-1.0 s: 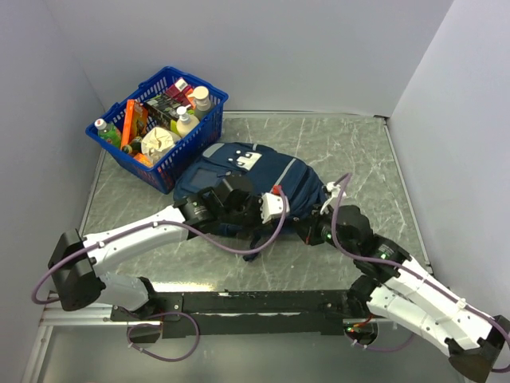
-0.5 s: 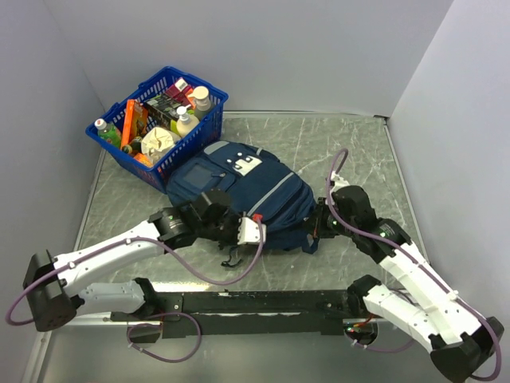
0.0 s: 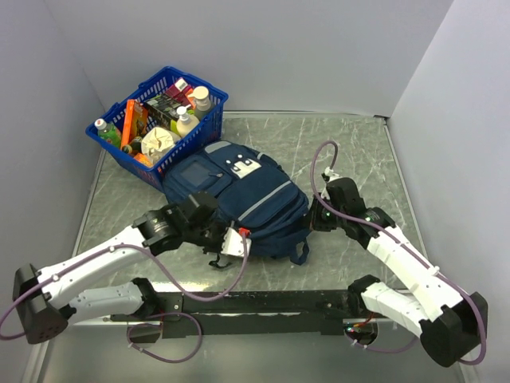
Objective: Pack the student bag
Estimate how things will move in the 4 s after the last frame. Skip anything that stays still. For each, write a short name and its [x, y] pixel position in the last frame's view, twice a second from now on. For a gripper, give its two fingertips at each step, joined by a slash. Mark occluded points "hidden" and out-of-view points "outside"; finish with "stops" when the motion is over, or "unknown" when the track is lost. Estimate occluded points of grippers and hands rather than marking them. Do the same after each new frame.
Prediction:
navy blue backpack: [237, 200] [234, 210] [233, 211] [233, 213] [234, 213] [229, 216] [231, 222] [238, 219] [286, 200]
robot's left gripper: [237, 245]/[237, 246] [256, 229]/[254, 261] [282, 245]/[283, 272] [282, 244]/[284, 251] [285, 251]/[285, 251] [269, 259]/[269, 259] [246, 267]/[246, 267] [257, 263]/[251, 272] [282, 181]/[282, 216]
robot's right gripper: [305, 222]/[305, 222] [296, 244]/[296, 244] [294, 249]/[294, 249] [290, 253]/[290, 253] [300, 246]/[300, 246] [297, 238]/[297, 238] [295, 221]/[295, 221] [297, 201]/[297, 201] [318, 157]/[342, 166]

